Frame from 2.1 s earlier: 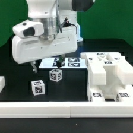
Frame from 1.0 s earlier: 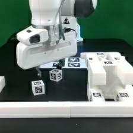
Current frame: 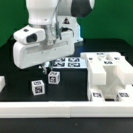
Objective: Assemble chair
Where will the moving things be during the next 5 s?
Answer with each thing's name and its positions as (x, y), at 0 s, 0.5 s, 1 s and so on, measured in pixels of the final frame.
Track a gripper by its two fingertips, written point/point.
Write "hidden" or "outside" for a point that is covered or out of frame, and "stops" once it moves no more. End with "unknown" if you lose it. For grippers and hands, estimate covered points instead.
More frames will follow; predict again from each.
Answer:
white cube nut with tags: (54, 78) (54, 78) (54, 78) (55, 78) (55, 77) (38, 72) (37, 71) (36, 69) (38, 69) stops
gripper: (47, 73)/(47, 73) (44, 69)/(47, 66) (47, 73)/(53, 66) (51, 79)/(56, 70) (52, 78)/(56, 72) (34, 72)/(40, 70) (32, 71)/(40, 69) (32, 67)/(40, 67) (30, 69)/(46, 68) (31, 73)/(49, 70) (23, 71)/(41, 68)

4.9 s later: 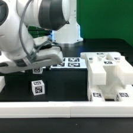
white cube nut with tags: (38, 69) (38, 68) (39, 67) (40, 64) (41, 57) (42, 47) (49, 39) (62, 33) (94, 31) (112, 38) (112, 39)
gripper: (26, 72)/(45, 69) (23, 70)/(42, 68) (29, 68)/(47, 69) (33, 69)/(43, 69) (41, 51)/(50, 51) (37, 50)/(46, 49) (55, 34)/(66, 34) (51, 34)/(61, 34) (90, 32)/(101, 31) (102, 38)/(113, 38) (106, 40)/(117, 40)

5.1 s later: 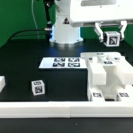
white cube nut with tags: (112, 39) (118, 46) (123, 50) (122, 51) (123, 52) (122, 54) (122, 54) (122, 54) (122, 54) (122, 54) (120, 54)
gripper: (106, 40)/(117, 40) (112, 48)/(123, 47) (117, 51)/(127, 51) (116, 52)/(127, 52) (117, 53)/(128, 53) (117, 56)/(127, 55) (114, 56)/(129, 56) (111, 55)/outside (114, 51)/outside (111, 53)/outside (108, 57)/(131, 54)

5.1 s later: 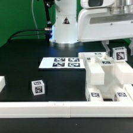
white cube nut with tags: (120, 54) (120, 55) (122, 55) stops
gripper: (111, 56)/(128, 55) (114, 56)/(126, 56) (116, 55)/(125, 57) (116, 55)/(125, 58) (108, 56)/outside (111, 58)/outside (118, 58)/(129, 57) (118, 58)/(128, 59) (120, 57)/(128, 59) (115, 56)/outside (111, 55)/outside

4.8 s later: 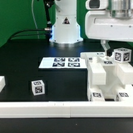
gripper: (112, 56)/outside (110, 56)/outside (112, 60)/(132, 56) (117, 58)/(127, 58) (118, 58)/(129, 60) (121, 58)/(128, 61) (119, 58)/(130, 62) (115, 54)/outside (112, 54)/outside (110, 59)/outside (117, 59)/(128, 58)

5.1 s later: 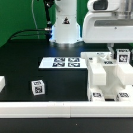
white chair assembly: (109, 77) (110, 77) (110, 77) (109, 77) (109, 77) (109, 77) (109, 77) (110, 77) (110, 76) (110, 76) (107, 75)
gripper: (118, 59)/(128, 59) (119, 58)/(128, 60) (121, 57)/(126, 61) (120, 57)/(126, 61) (115, 54)/outside (111, 57)/outside (114, 60)/(131, 60) (119, 59)/(128, 61) (122, 59)/(127, 62) (124, 59)/(127, 62) (125, 59)/(125, 62)

